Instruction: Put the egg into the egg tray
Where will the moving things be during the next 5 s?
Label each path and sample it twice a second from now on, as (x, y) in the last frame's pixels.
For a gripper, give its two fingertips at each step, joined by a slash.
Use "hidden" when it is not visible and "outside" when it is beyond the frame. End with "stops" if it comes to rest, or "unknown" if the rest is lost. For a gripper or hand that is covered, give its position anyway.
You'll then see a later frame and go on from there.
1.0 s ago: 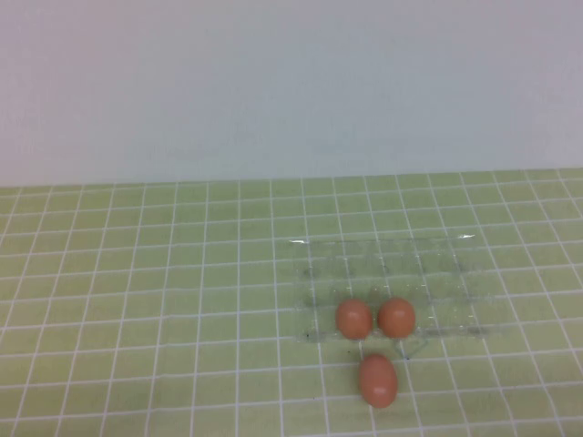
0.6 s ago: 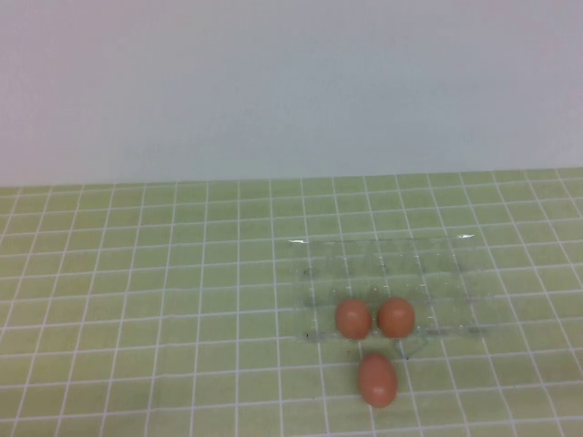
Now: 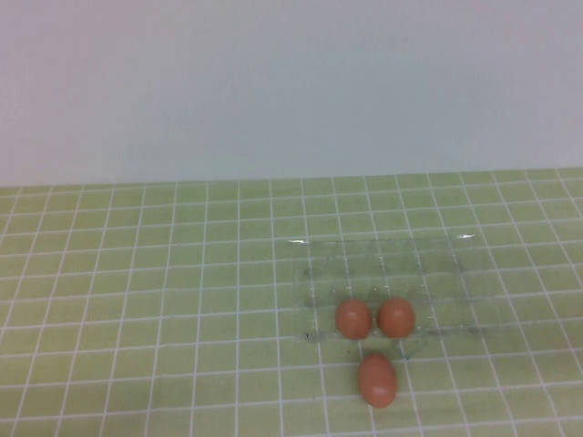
brown egg: (377, 380) (377, 380) (377, 380) (377, 380) (375, 381) (374, 383) (370, 306) (384, 274) (410, 285) (436, 296) (444, 303)
black robot gripper: outside (403, 390)/(424, 346) (347, 375)/(413, 362) (347, 378)/(410, 365) (349, 381)/(403, 368) (351, 384)/(396, 370) (351, 314)/(385, 290) (366, 282)/(398, 260) (390, 288)/(427, 278) (415, 295)/(456, 295) (423, 297)/(465, 302)

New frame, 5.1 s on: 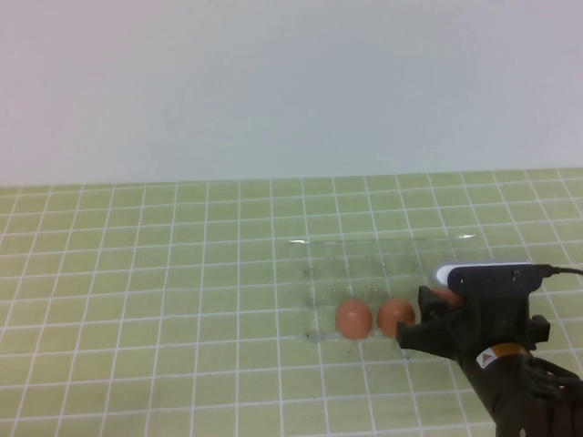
brown egg: (445, 304) (442, 314) (435, 320) stops
black robot gripper: (424, 297)/(465, 302) (422, 307)/(463, 312) (414, 310)/(466, 316) outside outside outside outside outside outside outside outside

